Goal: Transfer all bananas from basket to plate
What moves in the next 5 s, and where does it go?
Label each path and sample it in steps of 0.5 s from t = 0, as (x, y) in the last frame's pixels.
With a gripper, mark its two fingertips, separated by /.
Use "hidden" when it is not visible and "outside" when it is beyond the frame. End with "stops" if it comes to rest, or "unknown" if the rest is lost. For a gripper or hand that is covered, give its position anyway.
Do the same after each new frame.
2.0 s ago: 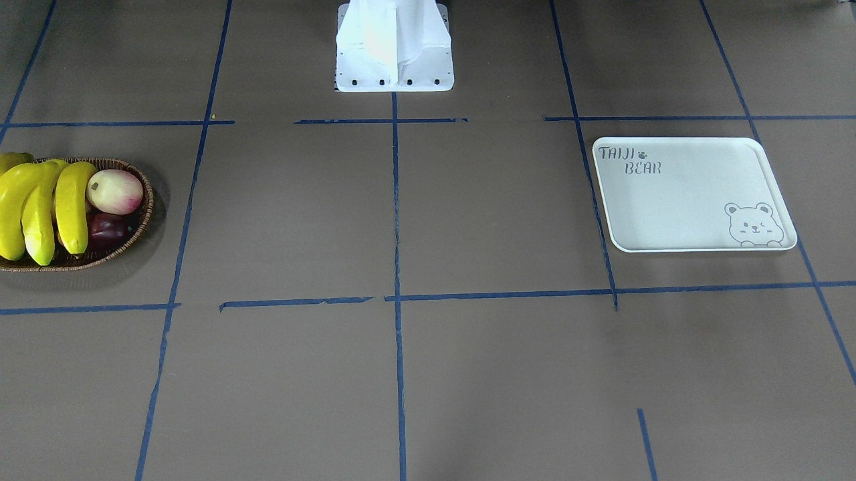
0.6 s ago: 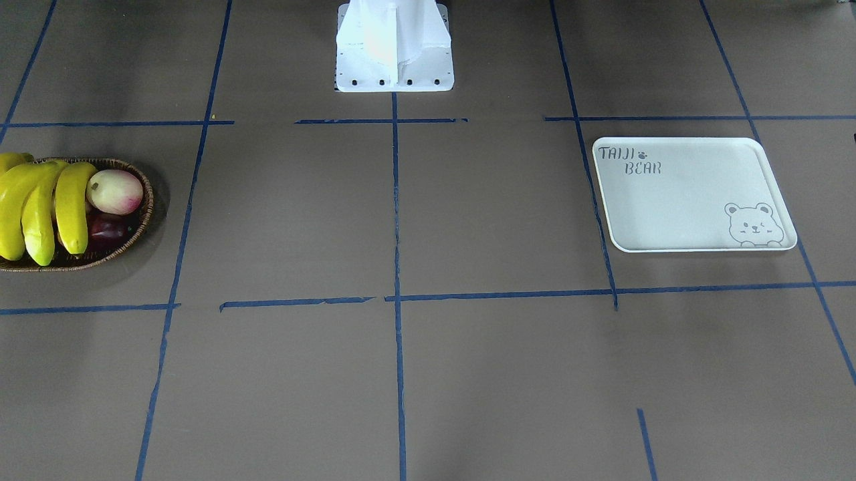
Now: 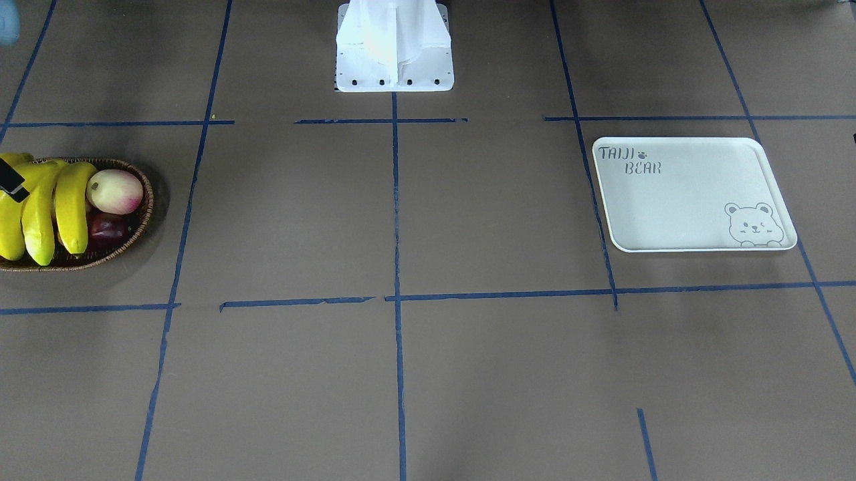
yellow banana: (12, 208) (12, 208) (12, 208) (7, 207) (35, 206) (83, 206) (151, 202) (223, 196) (295, 190) (341, 180) (386, 169)
robot's left gripper: outside outside/(855, 142) outside/(855, 142) outside/(855, 142) outside/(855, 143) outside/(851, 174) (810, 193)/(763, 185) (690, 168)/(650, 161) (582, 137)/(547, 143) (495, 143)/(460, 156) (454, 165)/(421, 187)
robot's right gripper: (24, 199)/outside (34, 198)/outside (34, 197)/(5, 184) (29, 191)/(10, 184) (11, 176)/outside (61, 175)/(40, 176) (171, 173)/(151, 176) (244, 174)/(229, 180) (302, 158)/(288, 167) (367, 145)/(351, 155) (408, 135)/(392, 145)

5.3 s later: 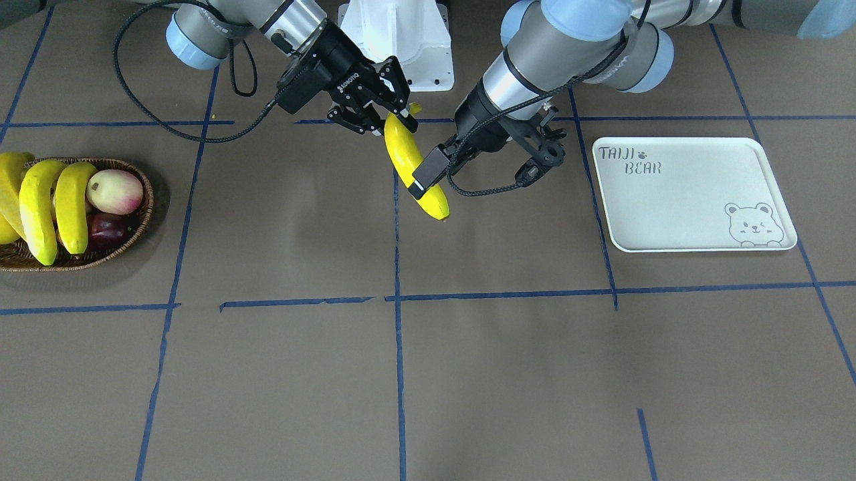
yellow banana: (412, 163) (415, 161) (420, 160) (445, 170) (470, 180) (523, 195) (613, 185) (696, 180) (752, 189) (758, 201) (761, 205)
robot's left gripper: (447, 172)/(414, 194) (437, 171)/(404, 191) (422, 179)/(409, 187) (425, 181)/(413, 189) (451, 193)/(440, 201) (527, 214)/(516, 222) (616, 203)/(606, 210) (705, 197)/(692, 203) (759, 209)/(748, 216) (770, 214)/(759, 221) (788, 202)/(763, 215)
robot's right gripper: (417, 128)/(401, 139) (424, 124)/(407, 136) (424, 124)/(408, 135) (420, 116)/(385, 136) (385, 117)/(340, 136) (314, 156)/(266, 164) (204, 176)/(147, 183) (63, 179)/outside (3, 170)/outside stops

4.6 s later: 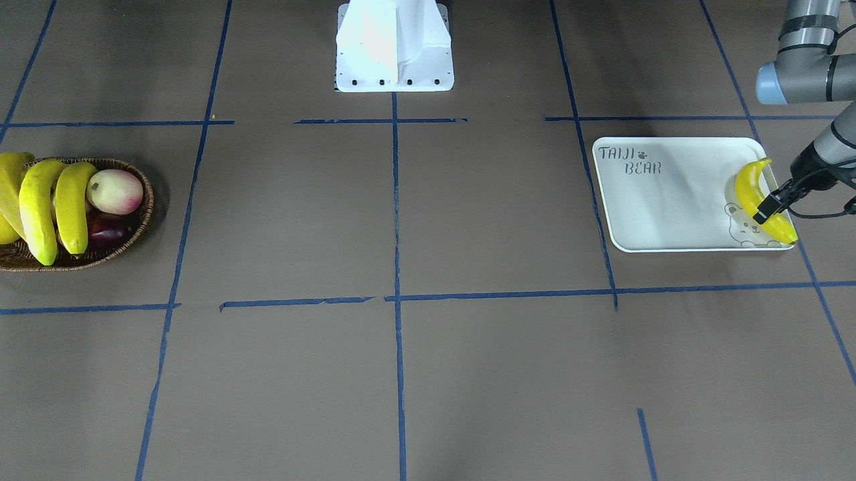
yellow banana: (8, 198) (8, 198) (8, 198) (8, 198) (8, 198) (8, 200) (8, 201) (13, 207) (20, 216) (28, 225) (87, 225)
robot's left gripper: (772, 213)/(758, 221) (788, 202)/(763, 214) (782, 201)/(756, 209) (780, 201)/(754, 208) (780, 201)/(753, 209) (779, 202)/(753, 209) (779, 202)/(753, 209) (775, 202)/(748, 209) (770, 202)/(743, 209) (759, 208)/(731, 207) (710, 221)/(680, 212)
robot's right gripper: outside outside outside (12, 162)/outside (23, 165)/outside (23, 174)/outside (22, 177)/(1, 184) (14, 178)/outside outside (4, 192)/outside (92, 199)/(71, 209)

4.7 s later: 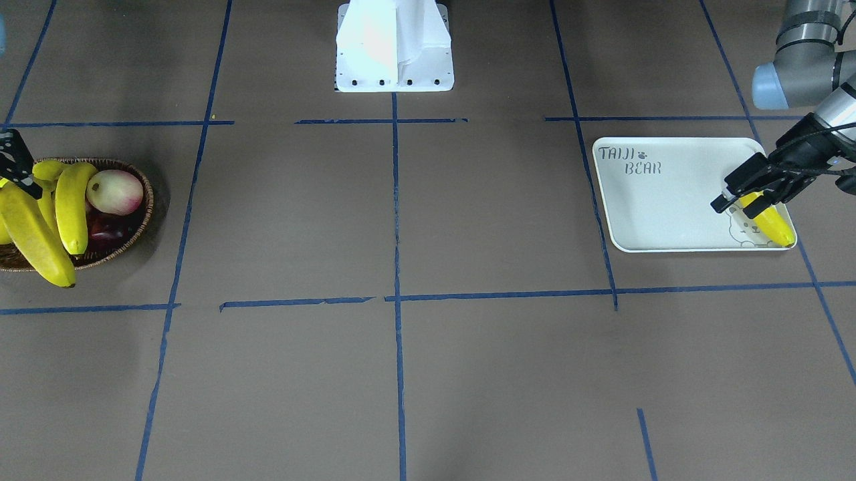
yellow banana: (32, 230) (138, 221) (244, 212) (350, 202) (382, 191) (404, 178) (408, 164) (408, 163) (411, 165) (439, 170) (513, 177)
robot's left gripper: (744, 216)/(715, 211) (671, 217)/(643, 209) (587, 194)/(564, 192) (492, 176)/(467, 183) (435, 171)/(404, 180) (423, 178)/(392, 188) (415, 181)/(385, 191) (403, 187)/(390, 191) (407, 190)/(395, 194) (418, 195)/(407, 199) (485, 211)/(476, 216)
robot's right gripper: (41, 197)/(18, 206) (148, 195)/(128, 204) (260, 178)/(243, 188) (362, 165)/(345, 175) (396, 152)/(378, 163) (410, 139)/(392, 148) (414, 128)/(395, 137) (414, 127)/(395, 136) (416, 123)/(388, 137) (406, 110)/(359, 133) (332, 143)/(284, 160)

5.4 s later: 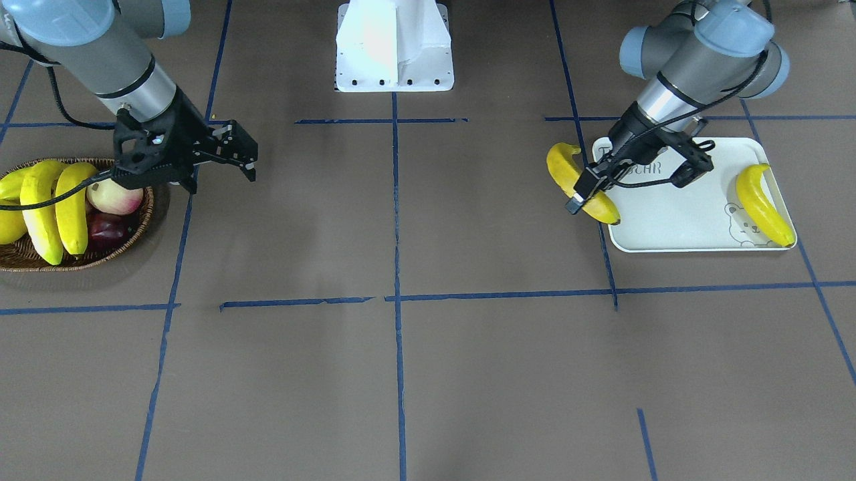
yellow banana: (578, 183) (648, 183) (698, 185) (708, 193) (717, 200) (724, 206) stops
robot's left gripper: (577, 208)/(568, 212) (661, 200)/(650, 204) (711, 210)/(701, 216) (744, 217)/(734, 224) (780, 207)/(750, 222) (759, 210)/(733, 221) (744, 208)/(716, 218) stops
robot's right gripper: (254, 177)/(200, 190) (150, 192)/(91, 209) (120, 190)/(61, 209) (120, 190)/(61, 209) (117, 189)/(58, 208) (90, 174)/(33, 193) (48, 163)/outside (41, 172)/outside (44, 176)/(2, 183) (59, 180)/(18, 187) (62, 182)/(30, 188)

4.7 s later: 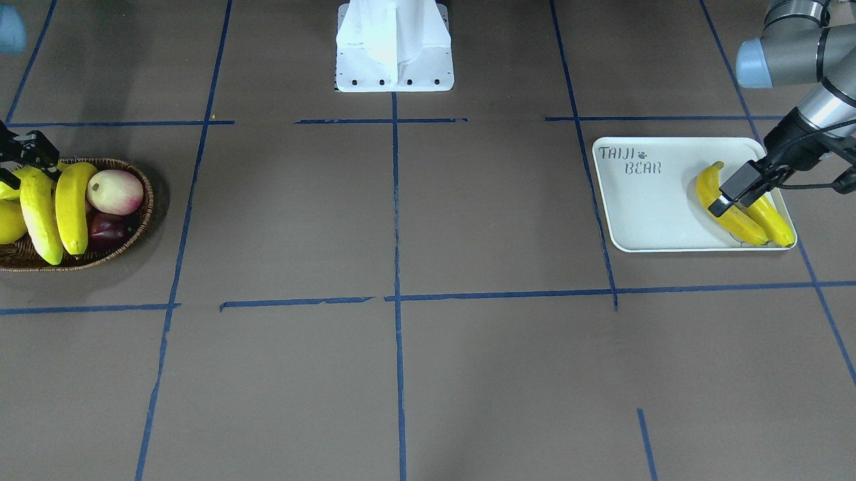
yellow banana: (40, 211) (25, 215) (9, 220) (21, 223) (62, 227) (169, 214) (270, 208) (360, 204) (373, 195) (386, 185) (399, 175)
robot's left gripper: (741, 205)/(713, 214) (741, 206)/(713, 214) (742, 206)/(714, 214) (740, 206)/(712, 214) (706, 212)/(677, 213) (598, 203)/(568, 198) (513, 180)/(483, 178) (439, 167)/(406, 166) (411, 176)/(377, 178) (400, 183)/(373, 187) (393, 186)/(375, 188)
robot's right gripper: (62, 180)/(24, 188) (60, 184)/(37, 189) (45, 189)/(25, 192) (10, 187)/outside (71, 191)/(51, 198) (182, 180)/(164, 189) (287, 164)/(270, 175) (365, 168)/(348, 178) (397, 151)/(380, 162) (403, 144)/(386, 154) (404, 141)/(387, 151)

